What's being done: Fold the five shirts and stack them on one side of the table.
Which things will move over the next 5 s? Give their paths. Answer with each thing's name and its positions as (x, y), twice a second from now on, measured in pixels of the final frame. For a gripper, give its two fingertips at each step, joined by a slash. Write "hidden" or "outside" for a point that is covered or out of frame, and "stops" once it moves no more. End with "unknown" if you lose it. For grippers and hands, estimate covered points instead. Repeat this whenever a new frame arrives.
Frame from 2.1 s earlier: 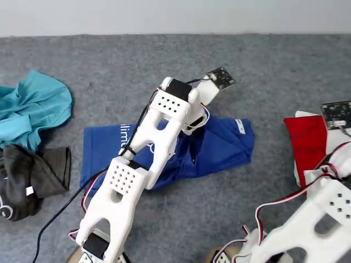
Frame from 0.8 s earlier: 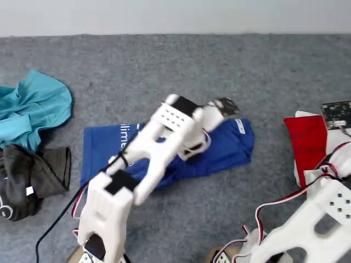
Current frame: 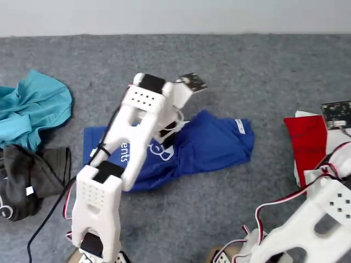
left gripper: (168, 148)/(164, 147) (171, 175)/(166, 173) (160, 159)/(156, 157) (150, 142)/(146, 141) (101, 142)/(96, 142) (43, 146)/(36, 147) (25, 154)/(18, 155) (78, 158)/(58, 159) (106, 166)/(82, 166) (105, 161)/(91, 161) (114, 153)/(110, 153)
right gripper: (314, 191)/(317, 193) (314, 191)/(317, 193) (300, 185)/(304, 188) (286, 180)/(291, 182) (259, 170)/(264, 170) (228, 158)/(234, 157) (224, 136)/(229, 134) (230, 137)/(235, 135) (256, 155)/(261, 155) (276, 167)/(281, 167) (292, 176)/(297, 177)

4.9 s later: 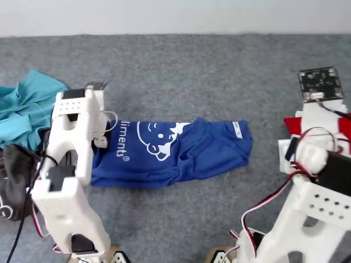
blue printed shirt: (165, 151) (189, 151) (204, 148) (210, 149) stops
left gripper: (101, 154)/(97, 154) (168, 150)/(164, 148) (217, 145)/(213, 142) (230, 144)/(217, 135) (210, 143)/(201, 137) (223, 167)/(216, 160) (228, 149)/(221, 143) (198, 144)/(191, 140) (120, 127)/(111, 126) (67, 136)/(58, 136) (59, 137)/(50, 139)
right gripper: (290, 175)/(295, 176) (301, 179)/(305, 181) (295, 184)/(299, 186) (295, 184)/(299, 186) (295, 184)/(299, 186) (295, 184)/(299, 186) (295, 183)/(299, 186) (287, 177)/(292, 179) (252, 153)/(260, 151) (239, 147)/(251, 144) (237, 149)/(247, 146)

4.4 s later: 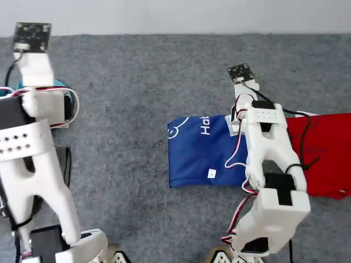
blue printed shirt: (211, 150) (212, 150) (214, 150) (215, 150) (221, 140) (227, 130) (227, 130) (225, 130) (227, 126) (254, 120) (299, 125)
left gripper: (69, 135)/(59, 136) (60, 137)/(51, 138) (52, 139)/(43, 140) (44, 140)/(35, 142) (44, 140)/(35, 142) (44, 140)/(35, 142) (44, 140)/(35, 142) (44, 140)/(35, 142) (44, 140)/(35, 142) (44, 140)/(35, 142) (41, 142)/(32, 144)
right gripper: (239, 147)/(252, 144) (237, 148)/(248, 145) (235, 150)/(243, 147) (234, 152)/(239, 148) (237, 135)/(245, 131) (241, 119)/(251, 113) (219, 117)/(240, 119) (215, 130)/(235, 133) (223, 130)/(230, 131) (257, 123)/(262, 124) (305, 131)/(310, 133)

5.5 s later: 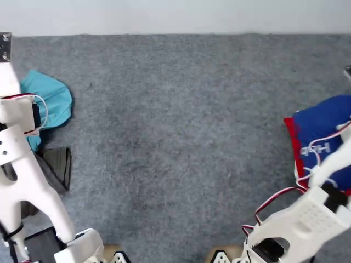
blue printed shirt: (331, 144) (339, 154) stops
dark grey printed shirt: (29, 179) (29, 179) (29, 179) (29, 179) (29, 179) (32, 173) (35, 167) (49, 160) (109, 150) (143, 147) (149, 147)
left gripper: (39, 143)/(30, 145) (39, 143)/(30, 145) (39, 143)/(30, 145) (38, 144)/(30, 146) (58, 169)/(43, 173) (62, 164)/(51, 166) (67, 158)/(59, 160) (86, 150)/(81, 151) (164, 135)/(160, 133) (201, 130)/(189, 123) (168, 141)/(153, 134)
right gripper: (343, 151)/(347, 153) outside (340, 162)/(347, 165) (342, 159)/(349, 163) (346, 165)/(350, 168) (330, 174)/(335, 176) (315, 183)/(320, 185) (303, 190)/(307, 192) (301, 191)/(305, 193) (299, 193)/(303, 195) (298, 194)/(302, 196)

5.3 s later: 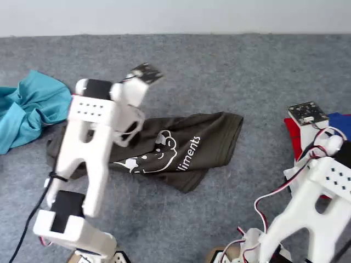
left gripper: (132, 151)/(118, 146) (117, 148)/(105, 143) (102, 145)/(92, 140) (100, 150)/(90, 144) (103, 152)/(93, 147) (105, 153)/(98, 149) (105, 150)/(101, 147) (101, 143)/(98, 141) (100, 142)/(95, 139) (104, 151)/(94, 146) (95, 152)/(85, 147)
right gripper: (298, 194)/(302, 196) (298, 194)/(302, 196) (298, 194)/(302, 196) (297, 193)/(302, 195) (297, 193)/(302, 195) (297, 193)/(302, 195) (297, 193)/(302, 195) (292, 191)/(296, 192) (286, 189)/(291, 190) stops

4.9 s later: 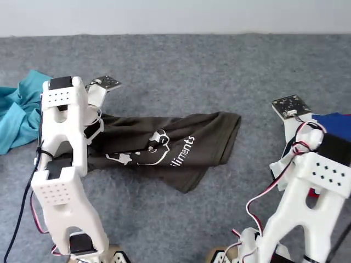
dark grey printed shirt: (149, 145) (148, 145) (147, 145) (141, 147) (143, 152) (143, 152) (143, 151) (143, 149) (143, 150) stops
left gripper: (95, 153)/(86, 148) (91, 147)/(84, 144) (87, 142)/(83, 139) (83, 178)/(78, 176) (97, 200)/(81, 190) (101, 198)/(88, 191) (98, 193)/(94, 190) (92, 178)/(87, 176) (83, 186)/(76, 185) (74, 193)/(64, 194) (68, 198)/(57, 199)
right gripper: (286, 189)/(291, 190) (286, 189)/(291, 190) (286, 189)/(291, 190) (286, 189)/(291, 190) (286, 189)/(291, 190) (286, 189)/(291, 190) (286, 189)/(291, 190) (280, 185)/(285, 186) (250, 168)/(255, 167) (220, 150)/(225, 148) (202, 139)/(207, 136)

